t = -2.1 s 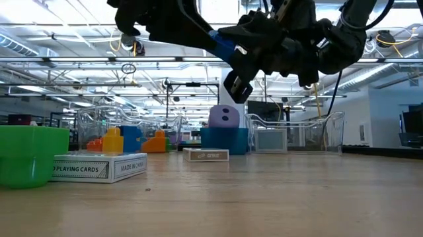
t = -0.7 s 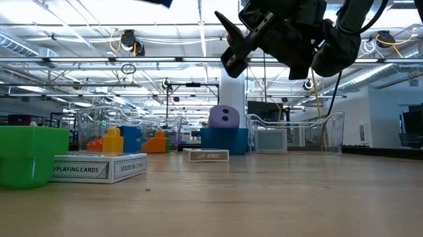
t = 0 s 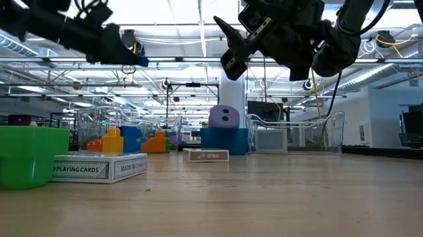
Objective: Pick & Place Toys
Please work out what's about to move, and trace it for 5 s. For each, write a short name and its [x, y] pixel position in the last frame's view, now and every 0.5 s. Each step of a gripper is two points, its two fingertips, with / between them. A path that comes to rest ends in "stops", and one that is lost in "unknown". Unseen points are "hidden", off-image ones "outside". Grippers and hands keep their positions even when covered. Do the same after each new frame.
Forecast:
small blue toy block: [141, 61] [141, 84] [151, 106] [157, 118] [161, 126] [151, 134] hidden hidden hidden hidden hidden
robot's left gripper: [138, 58]/[142, 57] [138, 81]/[143, 80] [147, 103]/[153, 102] [153, 117]/[159, 116] [157, 126]/[163, 125] [154, 127]/[163, 125] [157, 98]/[166, 94] [147, 64]/[154, 59] [136, 91]/[135, 82] [82, 111]/[80, 100] [25, 108]/[24, 98]
robot's right gripper: outside/[215, 17] [219, 16]/[206, 39] [219, 15]/[206, 39] [219, 15]/[206, 39] [219, 16]/[206, 39] [219, 16]/[206, 39] [219, 16]/[206, 40] [219, 19]/[207, 42] [219, 26]/[207, 49] [237, 79]/[221, 96] [239, 123]/[224, 126]

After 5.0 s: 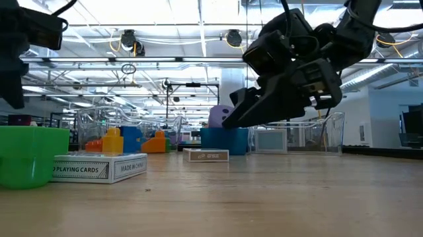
green toy block: hidden hidden hidden hidden hidden hidden hidden hidden [89, 87] [129, 79] [179, 68]
robot's left gripper: [25, 108]/[24, 98] outside outside [19, 136]/outside [31, 137]/[8, 138] [32, 137]/outside [26, 155]/outside [18, 157]/outside [74, 108]/[68, 107] [144, 91]/[142, 93] [180, 71]/[180, 75]
robot's right gripper: [239, 123]/[224, 126] [235, 123]/[222, 125] [236, 123]/[223, 126] [237, 125]/[224, 127] [239, 128]/[226, 130] [239, 128]/[226, 130] [239, 128]/[226, 130] [239, 128]/[226, 130] [227, 109]/[217, 115] [205, 62]/[201, 78] [201, 66]/[201, 87]

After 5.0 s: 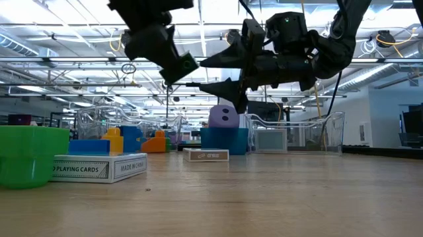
green toy block: [179, 68] [186, 72] [194, 76] [193, 77] [190, 73] [188, 72] [187, 69] [187, 68] [186, 63] [178, 67] [155, 70]
robot's left gripper: [180, 71]/[180, 75] [192, 78]/[192, 82] [198, 79]/[198, 82] [198, 79]/[197, 83] [204, 76]/[203, 83] [193, 48]/[191, 49] [185, 67]/[183, 65] [186, 74]/[185, 66] [187, 70]/[186, 62] [181, 73]/[179, 66] [157, 74]/[157, 71]
robot's right gripper: [201, 66]/[201, 87] [199, 52]/[198, 80] [198, 58]/[199, 84] [198, 65]/[199, 82] [199, 65]/[199, 80] [199, 64]/[198, 76] [198, 61]/[197, 72] [199, 59]/[197, 70] [199, 53]/[196, 63] [199, 50]/[196, 64] [201, 53]/[197, 69]

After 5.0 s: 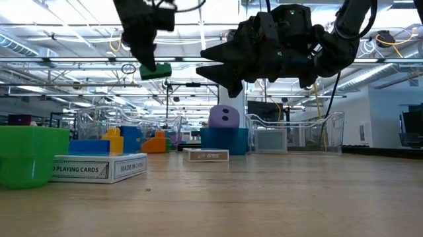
green toy block: [155, 70] [142, 86] [120, 115] [122, 127] hidden hidden hidden hidden hidden hidden hidden
robot's left gripper: [157, 74]/[157, 71] [141, 88]/[144, 87] [120, 114]/[123, 113] [117, 129]/[121, 129] [116, 130]/[123, 129] [121, 119]/[129, 117] [156, 84]/[160, 72] [196, 53]/[196, 38] [190, 56]/[194, 46] [191, 33]/[197, 25] [194, 25]/[199, 17]
robot's right gripper: [201, 53]/[197, 69] [202, 63]/[198, 78] [203, 71]/[199, 85] [202, 74]/[199, 86] [202, 74]/[199, 86] [202, 74]/[199, 86] [202, 75]/[199, 87] [202, 77]/[199, 88] [209, 96]/[205, 104] [212, 103]/[207, 109] [217, 121]/[212, 122]

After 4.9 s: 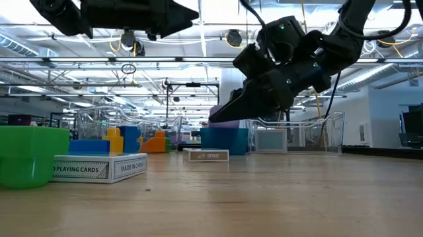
brown and white playing card box: [206, 155] [202, 155] [198, 155] [202, 156] [206, 156] [202, 158] [194, 159] [187, 160] stops
robot's left gripper: [191, 23]/[198, 15] [191, 69]/[195, 60] [193, 78]/[196, 70] [192, 80]/[196, 72] [185, 94]/[189, 86] [183, 116]/[189, 106] [203, 122]/[208, 111] [184, 134]/[185, 125] [182, 134]/[181, 124] [180, 133]/[176, 122] [181, 109]/[175, 98]
robot's right gripper: [214, 117]/[210, 118] [215, 149]/[210, 148] [239, 188]/[232, 185] [268, 213]/[258, 204] [274, 216]/[263, 205] [278, 219]/[264, 206] [287, 226]/[271, 212] [274, 217]/[261, 205] [247, 192]/[238, 183] [239, 183]/[231, 175] [236, 181]/[232, 174]

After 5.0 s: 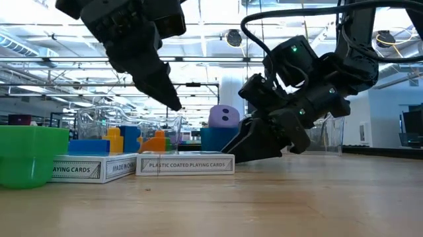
brown and white playing card box: [186, 163] [186, 163] [186, 163] [186, 163] [186, 163] [186, 163] [186, 163] [186, 163] [186, 163] [190, 156] [206, 121]
robot's left gripper: [181, 109]/[175, 98] [186, 91]/[186, 81] [197, 125]/[201, 120] [193, 118]/[197, 114] [192, 116]/[200, 109] [184, 135]/[187, 128] [183, 143]/[183, 140] [179, 166]/[181, 172] [179, 165]/[184, 168] [185, 162]/[187, 167] [201, 123]/[202, 107]
robot's right gripper: [236, 181]/[232, 174] [258, 159]/[253, 151] [278, 76]/[276, 77] [290, 110]/[289, 108] [290, 106]/[288, 107] [289, 105]/[288, 106] [289, 105]/[288, 106] [289, 105]/[288, 106] [289, 105]/[288, 106] [289, 105]/[287, 106] [296, 52]/[281, 59]

